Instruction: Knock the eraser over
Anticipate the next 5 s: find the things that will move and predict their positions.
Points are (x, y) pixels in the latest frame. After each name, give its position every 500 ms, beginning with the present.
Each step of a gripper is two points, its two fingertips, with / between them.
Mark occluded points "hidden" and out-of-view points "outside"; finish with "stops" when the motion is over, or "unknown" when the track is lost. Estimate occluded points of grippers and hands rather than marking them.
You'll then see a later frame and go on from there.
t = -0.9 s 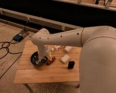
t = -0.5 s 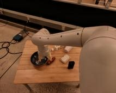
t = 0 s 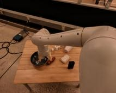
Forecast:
robot's right gripper: (41, 61)/(52, 60) (41, 61)/(52, 60) (41, 61)/(52, 60) (41, 61)/(52, 60) (41, 61)/(52, 60) (44, 63)/(56, 62) (51, 66)/(62, 67) (56, 67)/(67, 69) (59, 68)/(70, 69) (62, 65)/(72, 67) (62, 62)/(71, 63)

